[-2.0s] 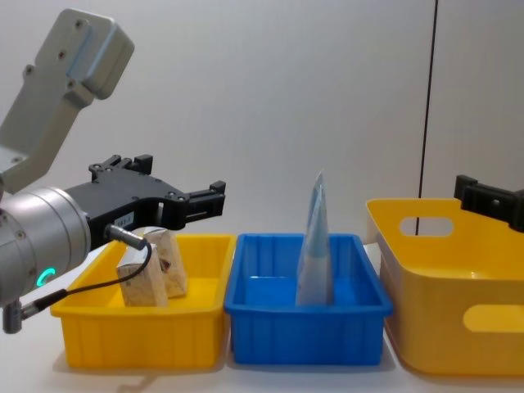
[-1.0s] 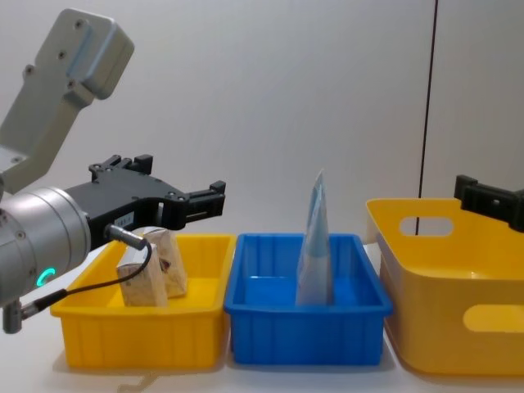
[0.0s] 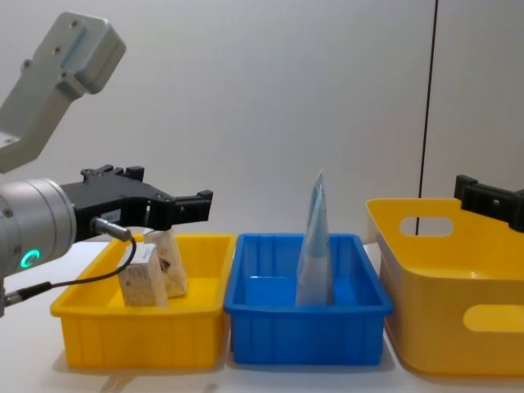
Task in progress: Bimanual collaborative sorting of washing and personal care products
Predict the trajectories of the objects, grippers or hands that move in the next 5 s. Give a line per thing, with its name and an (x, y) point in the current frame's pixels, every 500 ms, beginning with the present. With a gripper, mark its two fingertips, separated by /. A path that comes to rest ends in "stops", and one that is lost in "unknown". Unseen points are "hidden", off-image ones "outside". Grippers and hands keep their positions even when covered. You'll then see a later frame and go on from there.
white floral tissue pack: (144, 290) (144, 290) (144, 290) (144, 290) (144, 290) (144, 290) (144, 290) (144, 289) (144, 286) (143, 261) (150, 213)
left gripper: (206, 201)/(136, 175) (174, 222)/(106, 202) (155, 238)/(88, 223) (158, 246)/(91, 235) (161, 254)/(95, 247) (171, 263)/(104, 257) (171, 267)/(103, 262) (167, 268)/(107, 263) (158, 263)/(120, 259) (153, 236)/(123, 232) (159, 188)/(129, 181)

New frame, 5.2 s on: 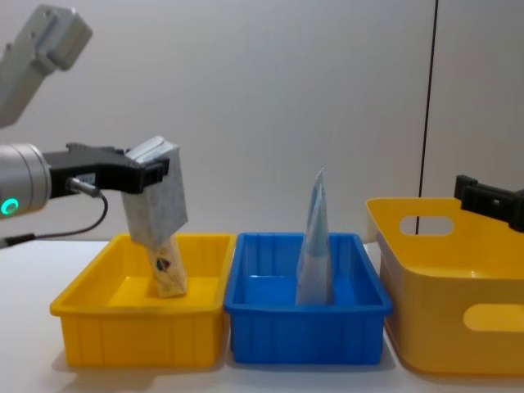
white floral tissue pack: (155, 192) (179, 159) (214, 144) (254, 141) (274, 151) (275, 165) (256, 177) (252, 177) stops
left gripper: (165, 167)/(133, 159) (187, 134)/(153, 121) (218, 117)/(185, 100) (256, 113)/(228, 93) (275, 123)/(249, 99) (274, 138)/(251, 109) (254, 151)/(235, 119) (250, 150)/(231, 118) stops
right gripper: (461, 188)/(522, 183) (461, 188)/(522, 183) (461, 188)/(522, 183) (461, 188)/(522, 183) (461, 188)/(522, 183) (461, 188)/(522, 183) (461, 188)/(522, 183) (461, 187)/(522, 183) (456, 179)/(521, 174) (435, 159)/(499, 154) (404, 146)/(455, 139)

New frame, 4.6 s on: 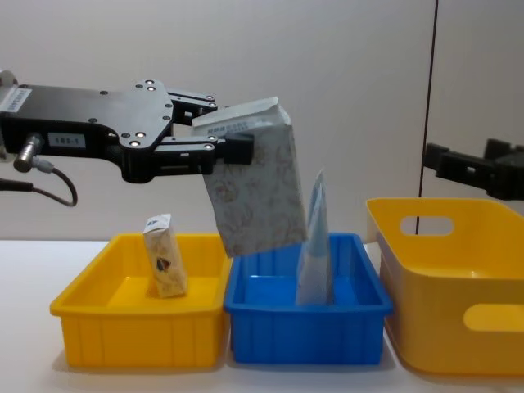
white floral tissue pack: (251, 176) (251, 176) (251, 176) (251, 176) (251, 176) (251, 176) (251, 176) (251, 176) (253, 176) (252, 178) (269, 171)
left gripper: (248, 149)/(230, 117) (248, 149)/(230, 117) (248, 149)/(230, 117) (248, 149)/(230, 117) (248, 149)/(230, 117) (248, 149)/(230, 117) (248, 149)/(230, 117) (248, 149)/(230, 117) (248, 149)/(230, 117) (249, 158)/(239, 112) (249, 164)/(245, 109)
right gripper: (429, 156)/(490, 150) (398, 144)/(446, 137) (369, 142)/(401, 133) (346, 156)/(359, 139) (328, 185)/(320, 156) (310, 217)/(289, 170) (292, 225)/(270, 165) (277, 202)/(265, 150) (265, 189)/(263, 162) (263, 188)/(262, 163) (278, 180)/(279, 157)

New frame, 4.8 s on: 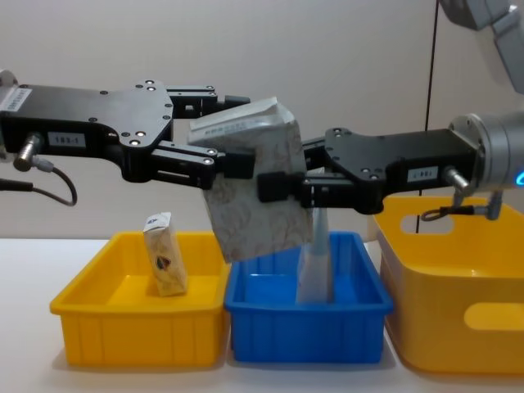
white floral tissue pack: (252, 179) (294, 161) (336, 143) (376, 127) (406, 120) (430, 126) (457, 136) (479, 142) (450, 140) (423, 141) (429, 148)
right gripper: (262, 188)/(262, 164) (303, 169)/(304, 146) (344, 151)/(345, 128) (383, 135)/(385, 113) (411, 127)/(417, 109) (432, 133)/(444, 118) (457, 140)/(477, 131) (477, 145)/(502, 139) (446, 142)/(472, 138) (420, 144)/(446, 138) (426, 151)/(452, 146)

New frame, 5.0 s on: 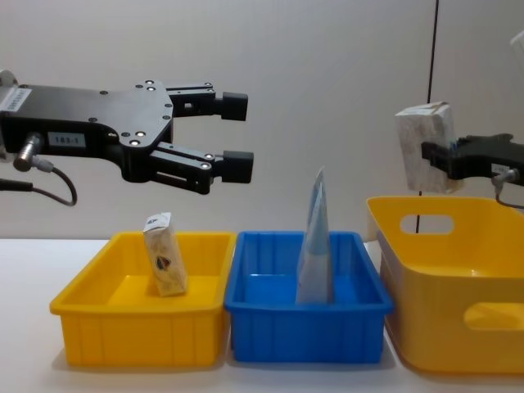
white floral tissue pack: (429, 148) (437, 220) (445, 293) (446, 308) stops
right gripper: (426, 151)/(452, 146) (424, 152)/(458, 143) (421, 154)/(463, 140) (411, 146)/(460, 130) (399, 135)/(454, 120) (385, 143)/(444, 127) (368, 179)/(430, 160) (349, 197)/(414, 179) (331, 221)/(396, 203) (315, 230)/(379, 210) (295, 229)/(357, 209)

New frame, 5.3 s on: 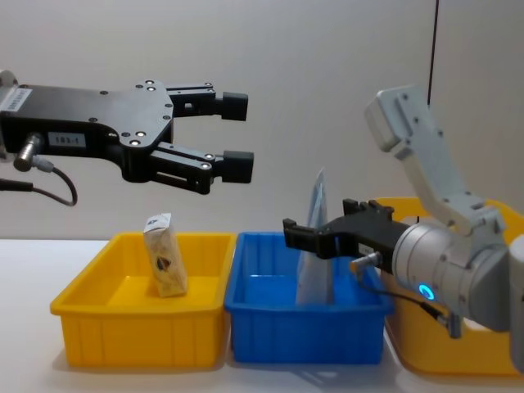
white and light blue tube: (316, 265) (316, 265) (316, 265) (322, 264) (332, 258) (331, 231) (321, 164) (359, 102) (411, 102) (447, 144) (445, 167)
right gripper: (288, 229)/(348, 209) (287, 228)/(339, 210) (300, 222)/(327, 212) (317, 214)/(323, 212) (331, 208)/(337, 206) (332, 179)/(337, 178) (327, 112)/(333, 111) (371, 47)/(377, 45) (423, 48)/(429, 47) (456, 94)/(462, 93) (451, 120)/(457, 119)

